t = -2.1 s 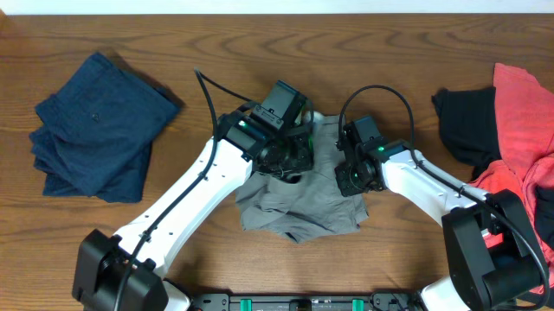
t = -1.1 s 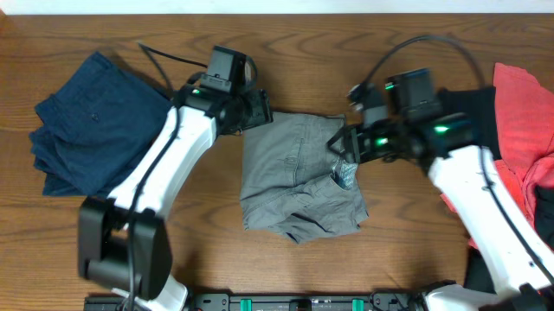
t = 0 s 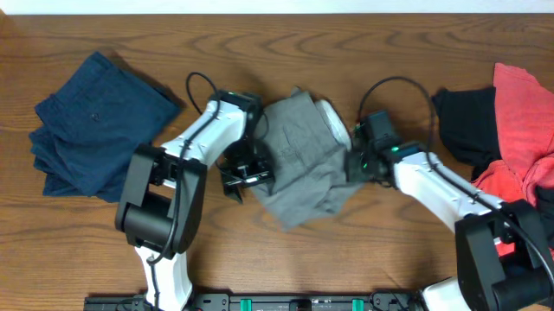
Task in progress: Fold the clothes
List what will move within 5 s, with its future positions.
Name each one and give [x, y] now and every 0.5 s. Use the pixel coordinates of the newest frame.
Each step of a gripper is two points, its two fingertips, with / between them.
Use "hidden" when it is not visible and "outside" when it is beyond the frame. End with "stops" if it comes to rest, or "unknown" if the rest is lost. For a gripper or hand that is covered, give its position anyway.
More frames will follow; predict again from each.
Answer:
grey shorts: [303, 158] [297, 155] [296, 159] [299, 160] [306, 158] [312, 156] [314, 156] [283, 125] [173, 93] [102, 96] [102, 105]
robot's left gripper: [246, 203]/[272, 196] [233, 127]/[260, 120] [229, 140]/[255, 134] [250, 198]/[274, 192] [246, 157]/[285, 155] [245, 121]/[279, 122] [259, 131]/[285, 132] [275, 121]/[277, 121] [102, 57]/[104, 56] [63, 97]/[66, 95] [73, 128]/[77, 124]
robot's right gripper: [351, 165]/[371, 165] [338, 127]/[355, 126] [301, 184]/[309, 182] [357, 173]/[375, 174] [368, 160]/[390, 162] [364, 163]/[387, 165] [362, 164]/[384, 166] [367, 172]/[390, 174] [385, 175]/[408, 180] stops

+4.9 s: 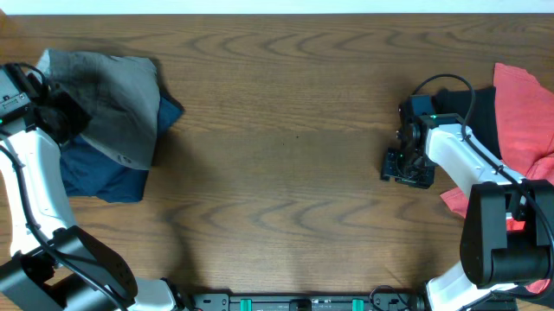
grey shorts: [102, 104] [99, 108] [97, 113] stops
robot's left gripper: [75, 120]/[78, 117] [38, 151]/[53, 126] [46, 140]/[61, 116] [75, 170]/[89, 148] [98, 120]/[118, 96] [182, 128]/[214, 119] [169, 109]/[205, 101] [173, 149]/[215, 145] [173, 172]/[217, 167] [168, 174]/[217, 177] [168, 197]/[216, 200]
robot's right gripper: [385, 178]/[409, 183] [386, 180]/[409, 185] [386, 181]/[409, 186] [386, 184]/[410, 189] [374, 175]/[402, 182] [360, 172]/[394, 183] [360, 176]/[394, 186] [359, 185]/[396, 197] [362, 185]/[400, 197] [371, 159]/[416, 164] [398, 178]/[449, 184]

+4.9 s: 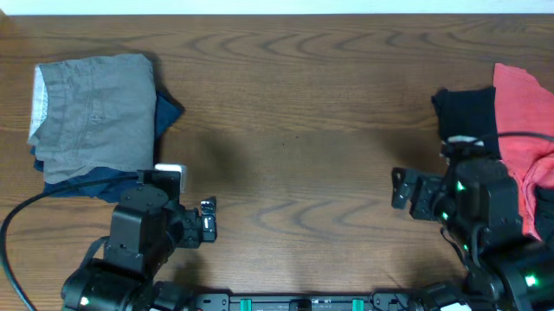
robot's left gripper: [167, 197]/[215, 200] [168, 197]/[216, 200] [168, 197]/[216, 200] [168, 197]/[216, 200] [168, 197]/[216, 201] [169, 197]/[216, 201] [169, 197]/[216, 201] [169, 197]/[216, 201] [162, 199]/[210, 201] [145, 205]/[190, 198] [151, 181]/[194, 177]
robot's right gripper: [396, 172]/[446, 178] [400, 181]/[451, 188] [406, 192]/[458, 199] [423, 169]/[480, 169] [412, 169]/[466, 165] [402, 170]/[453, 166] [396, 175]/[444, 171] stops

